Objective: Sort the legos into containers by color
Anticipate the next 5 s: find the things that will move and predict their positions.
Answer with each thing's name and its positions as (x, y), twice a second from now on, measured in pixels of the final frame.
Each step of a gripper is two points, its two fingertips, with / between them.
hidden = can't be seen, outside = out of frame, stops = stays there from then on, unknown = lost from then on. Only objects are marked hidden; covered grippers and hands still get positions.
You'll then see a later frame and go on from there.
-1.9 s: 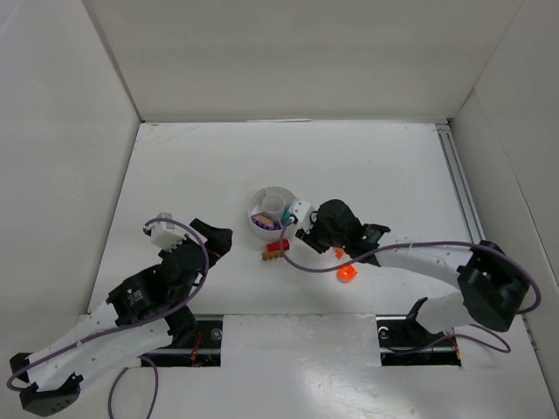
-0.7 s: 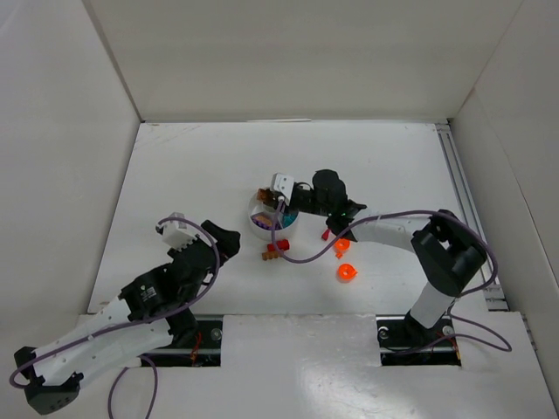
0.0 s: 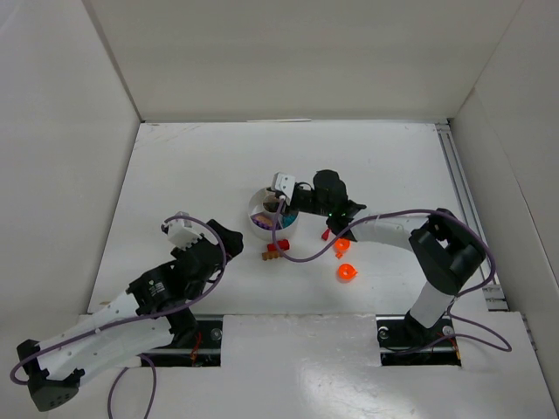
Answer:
robot's left gripper: (214, 250)/(239, 234) (234, 248)/(262, 241) (262, 251)/(290, 260) (264, 250)/(291, 259) (273, 255)/(292, 263) (289, 265)/(302, 271) (290, 262)/(305, 268) (297, 256)/(307, 259) (300, 249)/(309, 251) (294, 198)/(304, 199) (271, 181)/(280, 180)
robot's right gripper: (263, 203)/(266, 190) (274, 198)/(280, 179) (322, 199)/(333, 181) (327, 200)/(336, 184) (329, 201)/(338, 185) (331, 203)/(341, 188) (334, 203)/(344, 187) (337, 205)/(347, 189) (345, 205)/(355, 190) (359, 204)/(372, 191) (365, 202)/(378, 189)

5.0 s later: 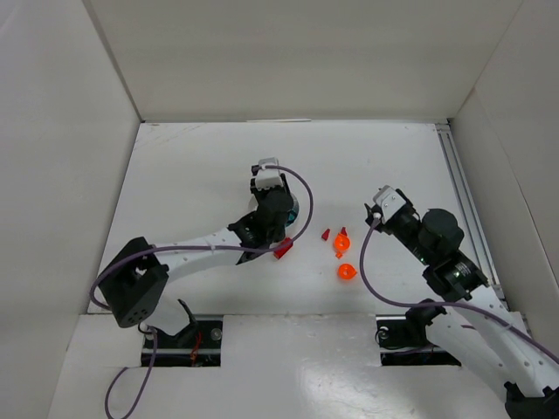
red lego brick: (283, 248) (283, 248) (283, 248) (283, 248) (283, 248) (283, 248) hidden hidden hidden (281, 219) (277, 180)
robot's left gripper: (271, 181)/(280, 180) (268, 190)/(277, 188) (269, 194)/(280, 192) (258, 193)/(287, 186) (244, 206)/(274, 200) (225, 234)/(252, 224) (218, 239)/(246, 228) (216, 241)/(244, 229) (216, 240)/(243, 228) (220, 238)/(246, 226) (204, 241)/(226, 227)
robot's right gripper: (365, 202)/(378, 189) (365, 202)/(379, 189) (367, 202)/(381, 189) (361, 209)/(382, 188) (317, 243)/(324, 213) (289, 265)/(283, 239) (288, 265)/(281, 243) (281, 255)/(279, 248) (282, 258)/(280, 251) (284, 230)/(284, 222) (274, 182)/(276, 175)

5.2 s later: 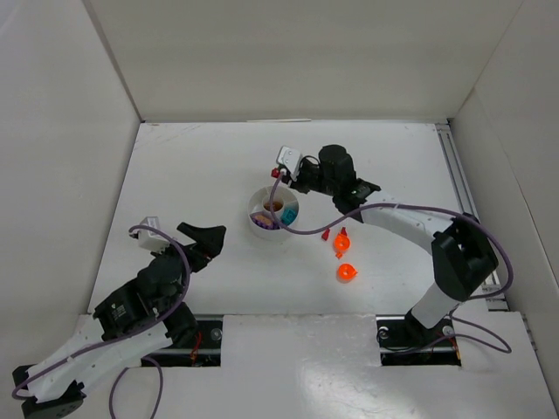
red lego brick: (279, 174) (278, 182) (278, 190) (280, 196) stops
small red lego cone: (326, 234) (326, 234) (326, 234) (326, 234) (326, 234) (326, 234) hidden hidden hidden hidden (276, 194)
robot's left gripper: (202, 241)/(223, 226) (199, 243)/(219, 228) (199, 244)/(220, 228) (200, 244)/(221, 229) (206, 244)/(232, 230) (208, 244)/(233, 230) (208, 244)/(233, 230) (208, 243)/(233, 229) (207, 240)/(231, 227) (205, 239)/(230, 225) (212, 238)/(239, 227)
robot's right gripper: (279, 176)/(282, 169) (276, 186)/(279, 179) (280, 194)/(284, 187) (289, 192)/(298, 178) (314, 220)/(327, 204) (316, 240)/(328, 225) (319, 239)/(329, 228) (320, 235)/(326, 228) (291, 196)/(296, 187) (283, 205)/(290, 189) (305, 201)/(316, 185)

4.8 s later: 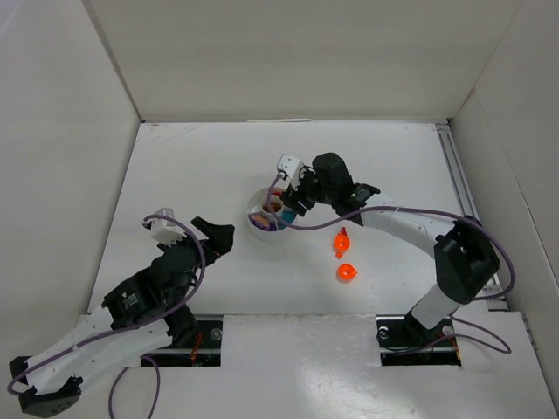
small red lego cone: (343, 231) (343, 231) (343, 231) hidden hidden hidden hidden hidden hidden hidden (282, 202)
robot's left gripper: (206, 239)/(232, 226) (247, 222)/(279, 219) (326, 213)/(351, 223) (341, 225)/(355, 232) (341, 230)/(346, 232) (338, 225)/(342, 227) (323, 182)/(327, 183) (290, 190)/(294, 190) (281, 194)/(288, 194) (272, 191)/(297, 191) (252, 184)/(288, 180)
robot's right gripper: (285, 203)/(293, 184) (355, 213)/(379, 198) (424, 216)/(460, 212) (418, 220)/(452, 213) (418, 220)/(453, 212) (419, 219)/(454, 212) (419, 219)/(454, 212) (418, 218)/(453, 211) (416, 219)/(450, 210) (411, 219)/(442, 209) (354, 235)/(372, 218)

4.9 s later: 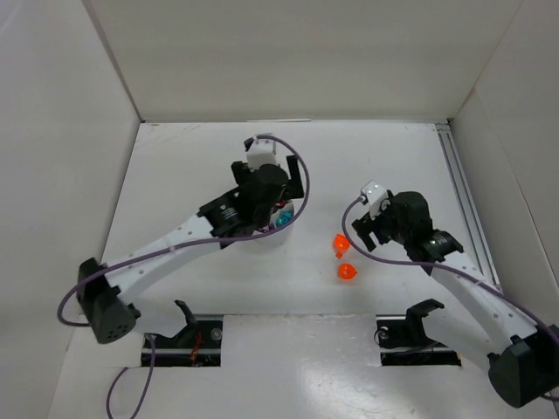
round orange lego piece: (341, 244) (341, 244) (341, 244) (341, 244) (338, 245) (305, 194) (261, 175) hidden hidden (251, 210) (252, 210)
robot's left gripper: (260, 179)/(296, 176) (230, 226)/(262, 220) (231, 232)/(263, 223) (233, 233)/(265, 226) (233, 234)/(264, 226) (212, 247)/(239, 231) (203, 256)/(225, 236) (200, 258)/(222, 236) (200, 258)/(222, 236) (204, 257)/(227, 237) (255, 247)/(284, 246)
robot's right gripper: (358, 232)/(378, 214) (348, 241)/(359, 231) (346, 240)/(354, 233) (343, 244)/(347, 239) (339, 238)/(339, 238) (305, 185)/(305, 185) (252, 176)/(252, 176) (246, 190)/(246, 190) (249, 201)/(249, 197) (253, 190)/(253, 170) (359, 198)/(386, 177)

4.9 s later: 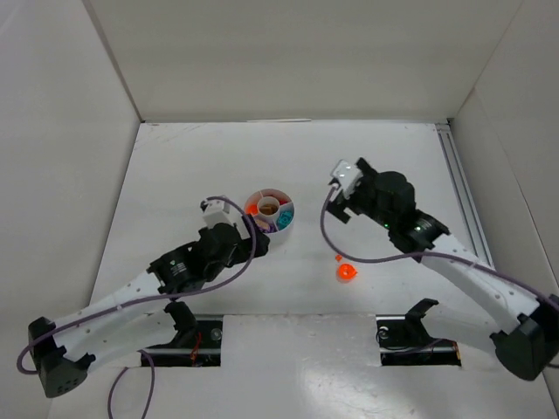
round orange lego piece: (347, 272) (347, 272) (347, 272) (347, 272) (347, 272) (348, 272) (351, 274) (332, 234) hidden hidden (253, 208)
robot's left gripper: (238, 245)/(268, 239) (324, 257)/(343, 264) (345, 267)/(356, 271) (341, 265)/(352, 268) (339, 260)/(350, 263) (335, 264)/(351, 270) (345, 269)/(348, 270) (340, 245)/(341, 245) (235, 189)/(236, 189) (232, 193)/(233, 193) (241, 198)/(243, 198)
robot's right gripper: (330, 199)/(351, 172) (403, 213)/(437, 203) (410, 215)/(444, 205) (410, 217)/(443, 206) (407, 219)/(439, 207) (407, 219)/(440, 206) (407, 219)/(440, 206) (408, 219)/(441, 206) (404, 218)/(436, 203) (403, 219)/(434, 204) (401, 220)/(431, 205)

